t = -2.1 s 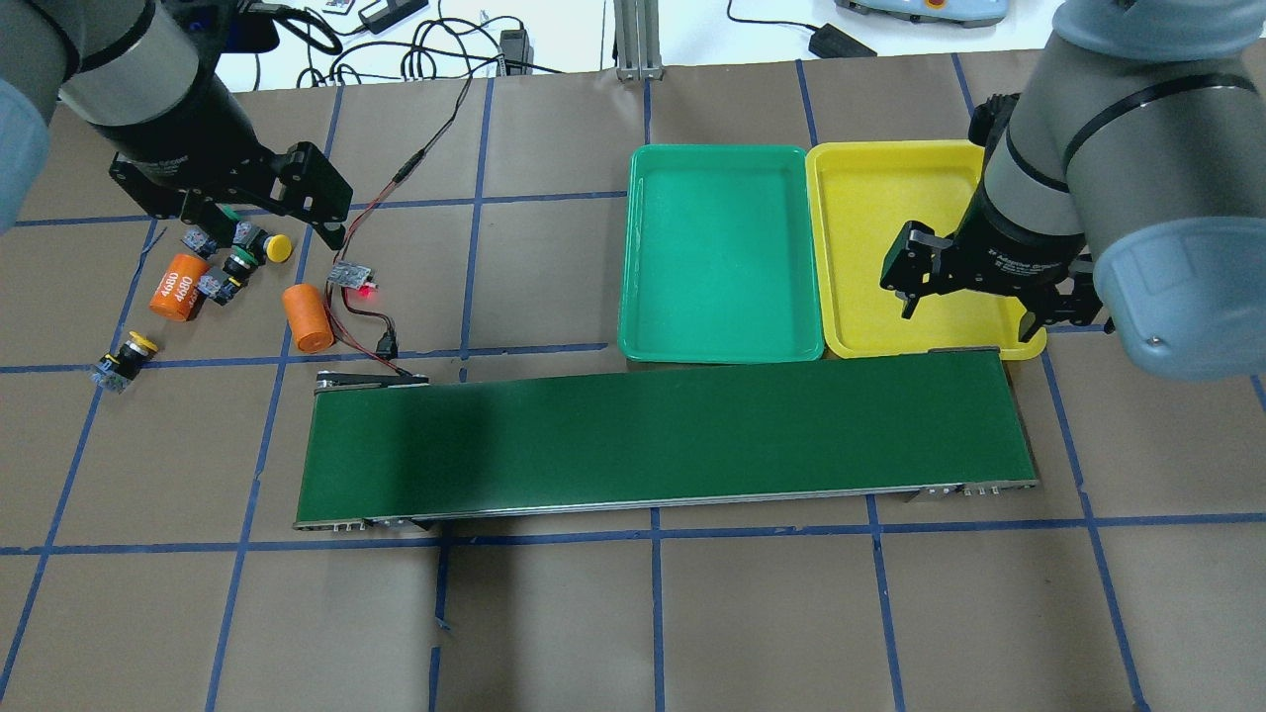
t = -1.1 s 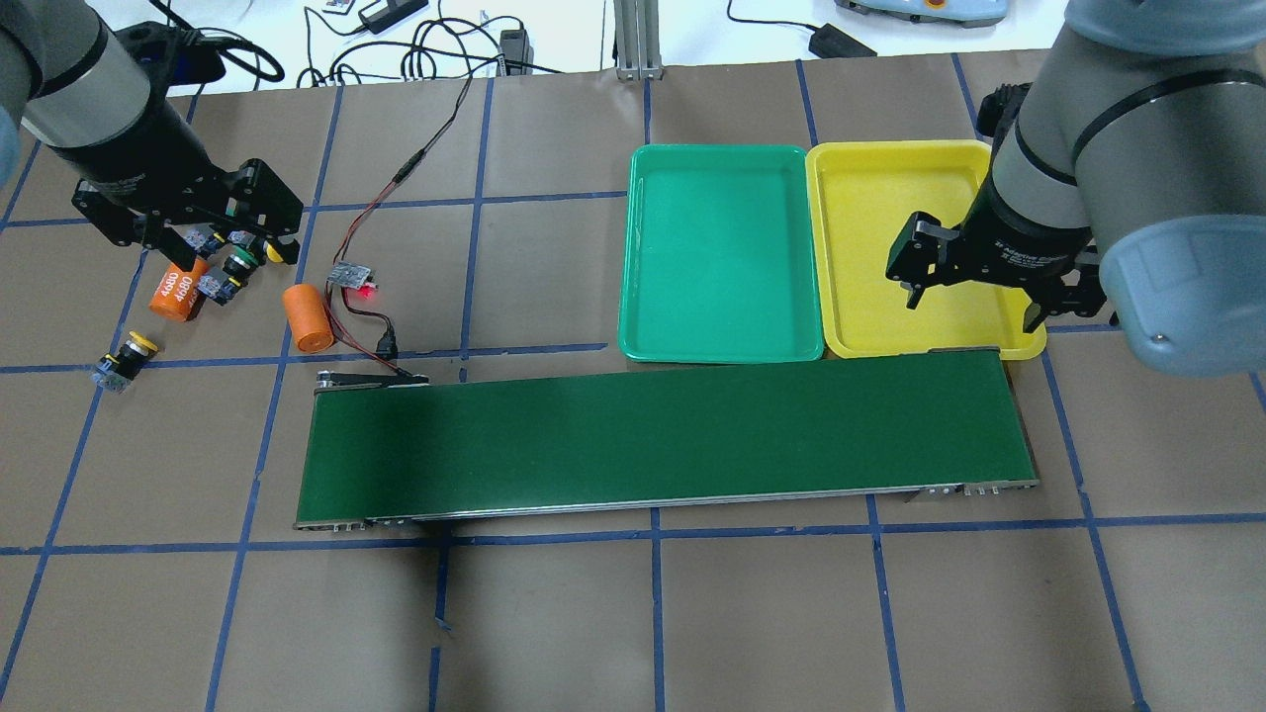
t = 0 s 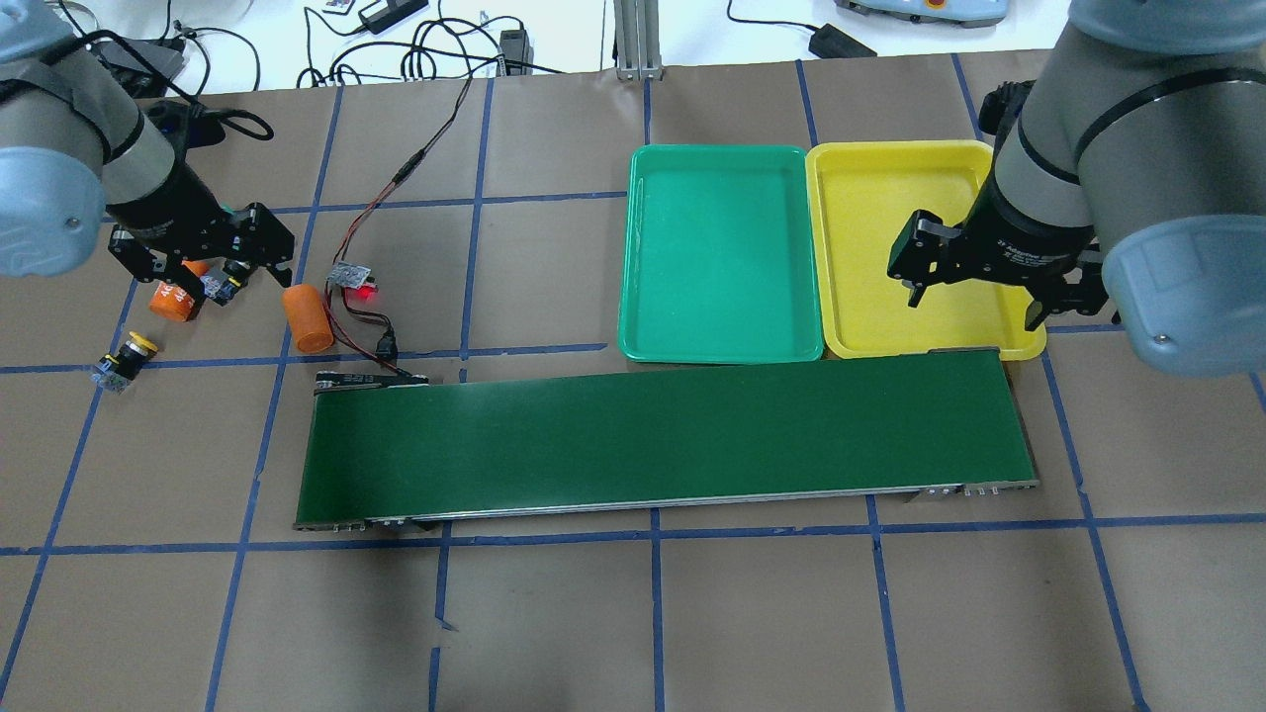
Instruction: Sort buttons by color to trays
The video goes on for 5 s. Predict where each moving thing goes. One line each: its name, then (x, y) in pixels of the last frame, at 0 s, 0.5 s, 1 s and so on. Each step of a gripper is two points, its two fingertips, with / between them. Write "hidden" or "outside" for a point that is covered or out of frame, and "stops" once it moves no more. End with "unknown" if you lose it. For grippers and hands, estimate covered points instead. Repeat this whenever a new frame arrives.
plain orange cylinder: (307, 318) (307, 318) (307, 318) (304, 319) (288, 322) (271, 327) (310, 365) (359, 413) (389, 441) (400, 437) (411, 434)
robot's left gripper: (206, 288)/(287, 277) (227, 328)/(299, 308) (253, 328)/(319, 308) (271, 329)/(332, 310) (279, 331)/(314, 319) (268, 336)/(308, 318) (318, 434)/(355, 406) (364, 470)/(396, 437) (373, 459)/(402, 427) (330, 443)/(388, 386) (202, 400)/(280, 363)

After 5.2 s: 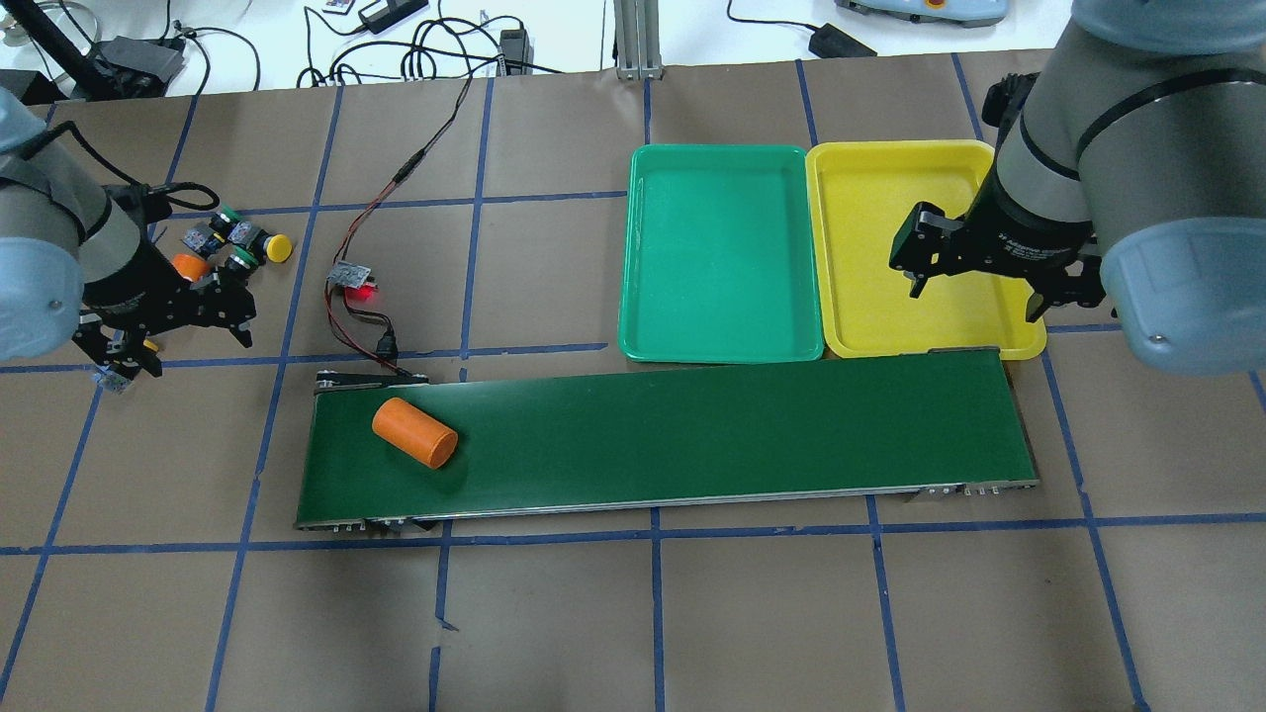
plain orange cylinder: (415, 433) (431, 432) (447, 431) (460, 431) (475, 431) (490, 430) (504, 429) (521, 428) (539, 426) (554, 426) (568, 425)
yellow push button: (125, 360) (125, 360) (125, 360) (125, 360) (161, 368) (218, 382) (269, 394) (340, 423) (397, 442) (416, 436) (432, 433)
robot's left gripper: (162, 366)/(243, 340) (73, 328)/(148, 329) (70, 324)/(133, 339) (100, 346)/(157, 362) (123, 365)/(150, 371) (153, 367)/(177, 366) (291, 408)/(317, 402) (366, 444)/(394, 438) (392, 434)/(418, 429) (378, 424)/(426, 414) (275, 387)/(351, 371)

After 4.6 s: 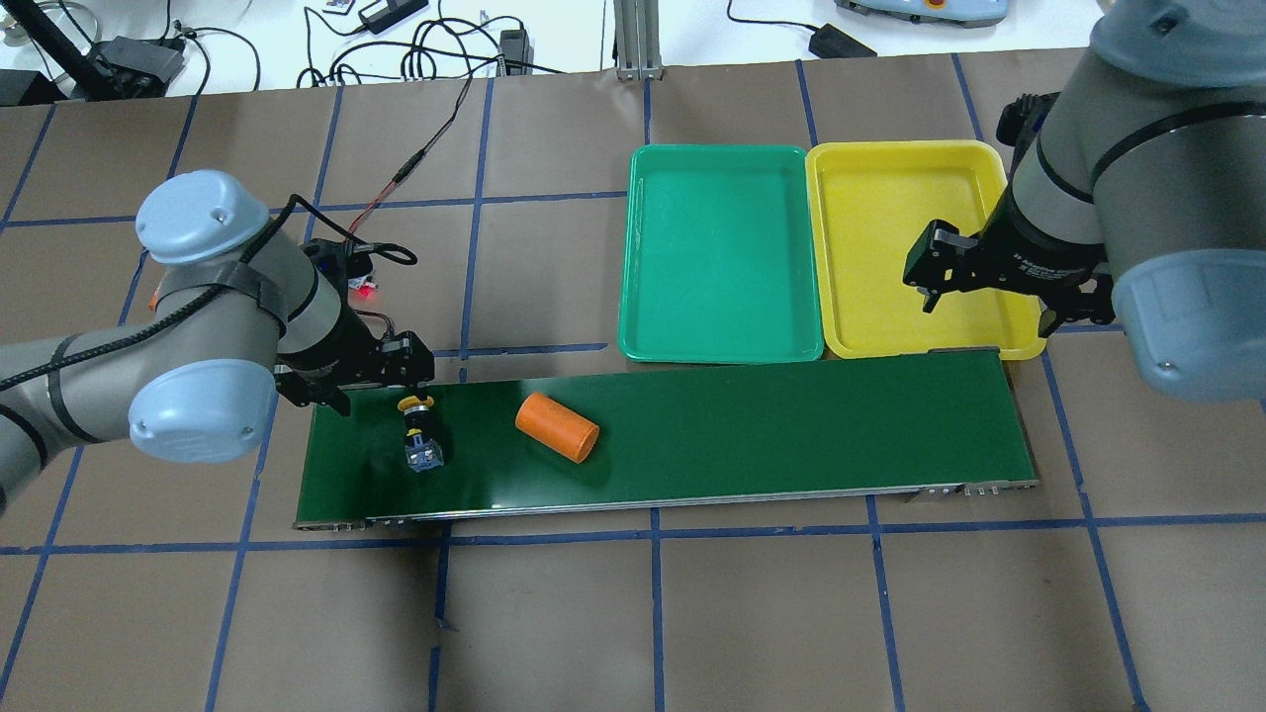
plain orange cylinder: (558, 427) (572, 425) (586, 425) (602, 424) (615, 423) (634, 421) (647, 421) (665, 420) (685, 419) (701, 418) (718, 417)
yellow push button: (421, 433) (436, 433) (452, 433) (466, 432) (478, 431) (497, 429) (508, 429) (527, 428) (548, 427) (562, 426) (578, 424)
orange cylinder marked 4680: (180, 285) hidden (180, 285) (180, 285) (180, 285) (179, 285) (177, 285) (181, 283) (248, 306) (326, 362) (383, 401)
robot's left gripper: (362, 412)/(420, 400) (246, 376)/(321, 361) (176, 293)/(246, 292) (148, 259)/(207, 274) (135, 270)/(184, 293) (145, 279)/(189, 302) (150, 291)/(179, 306) (150, 297)/(178, 304) (221, 314)/(256, 316) (304, 378)/(345, 379) (364, 406)/(398, 421)
robot's right gripper: (932, 303)/(1037, 327) (934, 300)/(1039, 324) (935, 306)/(1040, 330) (953, 318)/(1062, 339) (952, 317)/(1061, 338) (952, 315)/(1060, 337) (951, 314)/(1060, 336) (950, 315)/(1059, 337) (953, 326)/(1061, 347) (952, 341)/(1059, 363) (948, 342)/(1056, 365)

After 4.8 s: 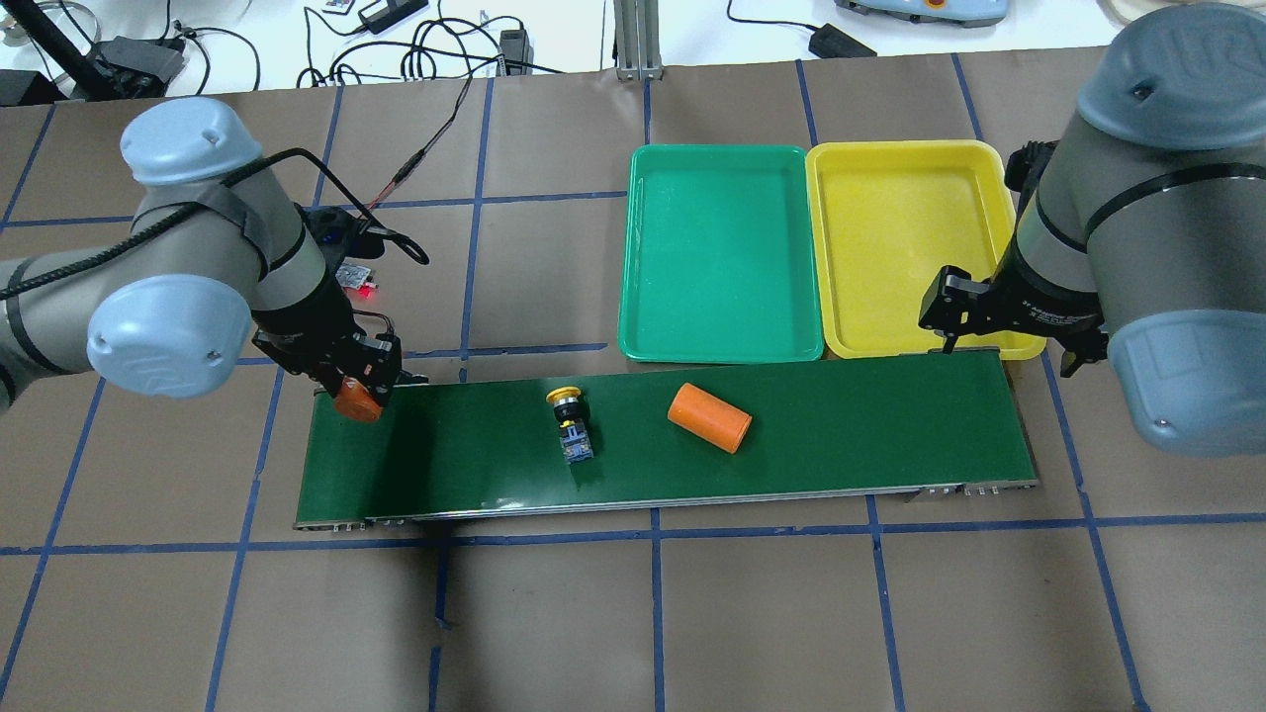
plain orange cylinder: (710, 417) (728, 416) (746, 415) (764, 414) (782, 413) (799, 413) (817, 411) (833, 411) (850, 410) (868, 409) (886, 408)
yellow push button: (570, 425) (589, 423) (608, 421) (625, 420) (643, 419) (661, 419) (677, 417) (693, 417) (710, 416) (727, 414) (744, 413)
orange cylinder marked 4680: (368, 392) (401, 413) (434, 433) (444, 435) (462, 440) (481, 445) (497, 444) (515, 443) (532, 441) (549, 440) (566, 439)
green push button: hidden hidden (228, 275) (228, 275) (228, 275) (228, 275) (228, 275) (229, 275) (233, 275) (259, 316) (288, 365)
robot's left gripper: (347, 393)/(386, 400) (374, 415)/(400, 439) (404, 428)/(420, 461) (405, 417)/(427, 462) (294, 377)/(342, 420) (191, 305)/(247, 321) (167, 287)/(218, 301) (187, 281)/(232, 299) (212, 288)/(239, 299) (212, 303)/(235, 309) (262, 376)/(289, 380)
robot's right gripper: (951, 345)/(1059, 366) (947, 341)/(1054, 363) (947, 329)/(1053, 352) (947, 328)/(1054, 351) (947, 326)/(1053, 349) (947, 326)/(1054, 349) (947, 327)/(1053, 350) (947, 330)/(1054, 353) (941, 361)/(1047, 385) (907, 356)/(1009, 382) (847, 353)/(941, 379)

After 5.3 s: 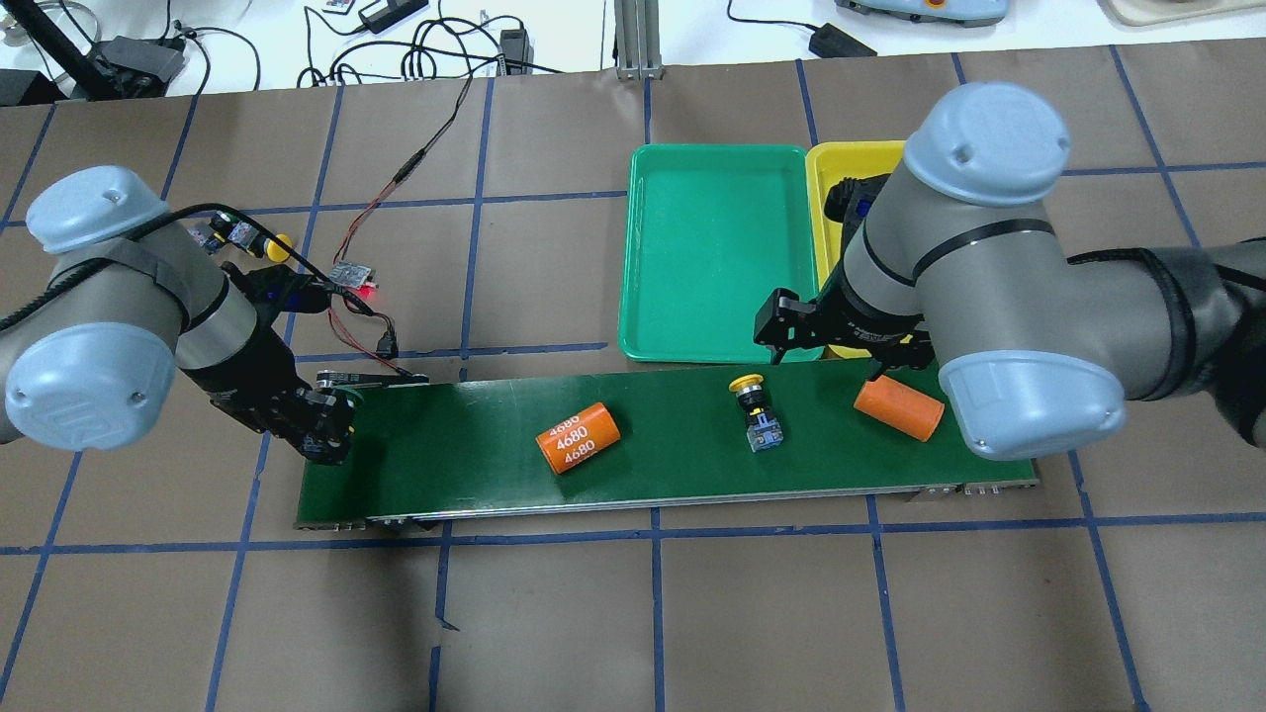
plain orange cylinder: (900, 407) (912, 405) hidden (953, 405) (966, 403) (983, 402) (1015, 400) (1054, 399) (1094, 403) (1138, 439) (1176, 472)
yellow push button: (756, 413) (774, 413) (792, 411) (800, 410) (821, 370) (861, 271) (883, 233) (895, 226) (906, 220) stops
orange cylinder marked 4680: (578, 437) (594, 437) (612, 435) (627, 434) (642, 431) (656, 427) (672, 425) (688, 424) (705, 423) (721, 422) (736, 421)
green push button: (330, 423) (378, 442) (406, 449) (424, 448) (441, 447) (456, 445) (472, 444) (488, 442) (505, 441) (521, 440) (537, 439)
robot's left gripper: (309, 443)/(339, 446) (362, 460)/(395, 462) (343, 428)/(400, 431) (246, 327)/(316, 333) (187, 257)/(243, 275) (165, 221)/(206, 249) (160, 225)/(197, 253) (172, 232)/(203, 255) (185, 237)/(206, 252) (180, 236)/(197, 246) (182, 234)/(205, 239)
robot's right gripper: (784, 353)/(872, 371) (763, 378)/(846, 389) (758, 407)/(837, 416) (773, 427)/(826, 434) (793, 407)/(822, 411) (838, 293)/(867, 300) (884, 210)/(912, 214) (899, 215)/(924, 218) (881, 215)/(946, 221) (888, 208)/(963, 215) (921, 250)/(1016, 261)

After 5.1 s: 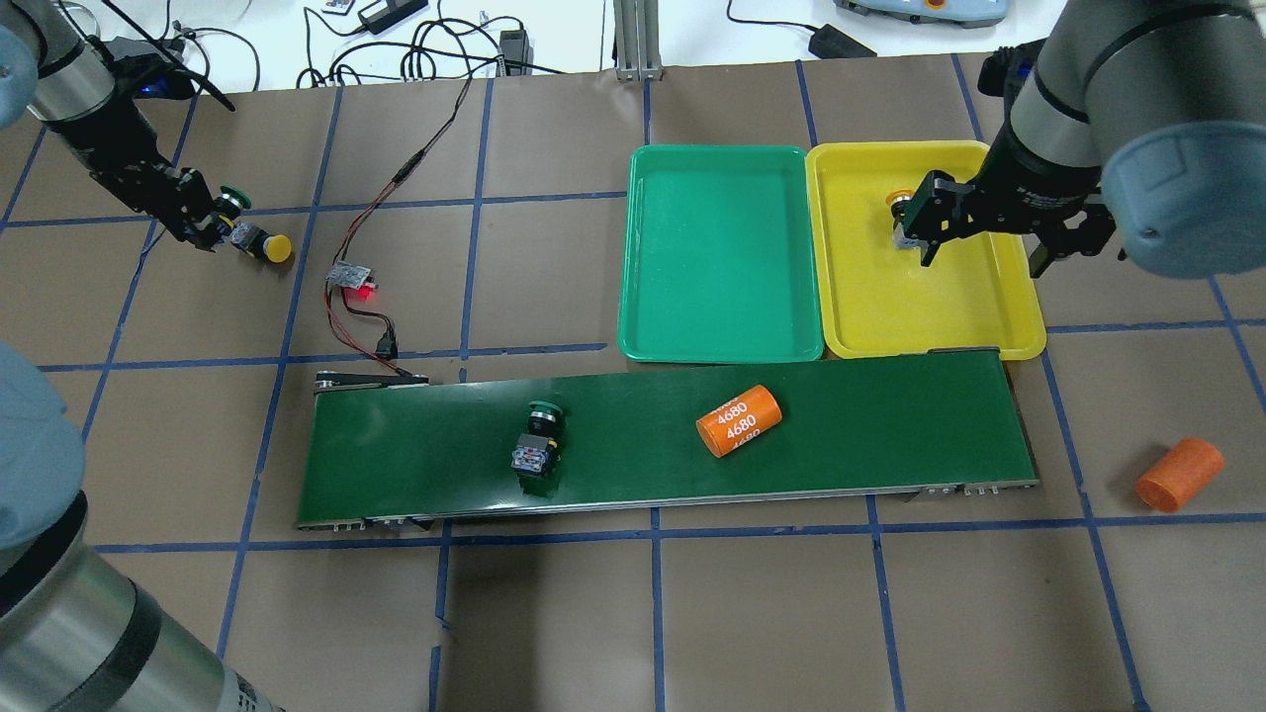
plain orange cylinder: (1179, 475) (1192, 486) (1186, 482) (1175, 470) (1165, 460) (1158, 456) stops
orange cylinder marked 4680: (738, 421) (755, 419) (764, 419) (787, 417) (808, 415) (825, 415) (841, 413) (858, 412) (876, 411) (893, 411) (910, 410)
green push button: (538, 439) (554, 439) (565, 437) (586, 436) (606, 435) (623, 433) (639, 433) (656, 432) (673, 430) (690, 429) (707, 428)
green push button: (220, 214) (282, 293) (337, 358) (399, 403) (446, 429) (463, 429) (479, 429) (495, 428) (511, 426) (527, 425) (544, 424)
robot's left gripper: (187, 236)/(211, 241) (253, 326)/(282, 328) (349, 415)/(382, 414) (399, 449)/(433, 446) (372, 411)/(436, 406) (258, 300)/(333, 305) (213, 231)/(270, 255) (236, 231)/(270, 269) (235, 212)/(249, 258) (240, 214)/(250, 260) (252, 222)/(262, 266)
robot's right gripper: (926, 255)/(1024, 267) (942, 309)/(1052, 324) (906, 327)/(1010, 344) (880, 341)/(983, 356) (866, 361)/(964, 373) (841, 374)/(936, 385) (810, 378)/(903, 390) (801, 381)/(893, 393) (797, 379)/(888, 392) (794, 371)/(883, 385) (770, 370)/(857, 381)

